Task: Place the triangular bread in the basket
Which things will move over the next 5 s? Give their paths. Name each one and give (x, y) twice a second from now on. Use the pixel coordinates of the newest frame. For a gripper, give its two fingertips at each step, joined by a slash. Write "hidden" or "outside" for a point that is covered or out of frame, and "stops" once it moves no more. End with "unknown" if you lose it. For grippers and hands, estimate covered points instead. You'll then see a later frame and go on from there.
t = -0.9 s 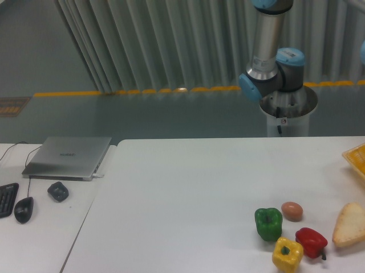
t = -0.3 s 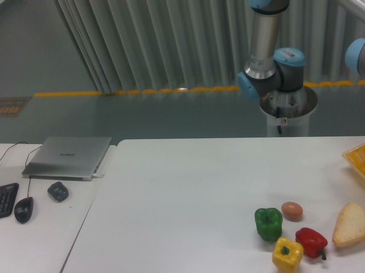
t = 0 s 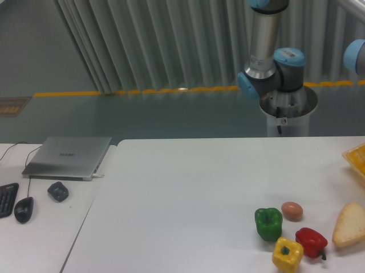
triangular bread: (350, 226) (350, 226) (350, 226) (350, 226) (350, 225) (350, 224) (350, 222) (359, 203) hidden hidden hidden
gripper: outside outside/(357, 170) outside/(344, 202) outside/(333, 223) (364, 243)/(330, 224) (362, 246)/(329, 227) (349, 240)/(337, 234) (356, 219)/(346, 214) outside outside outside

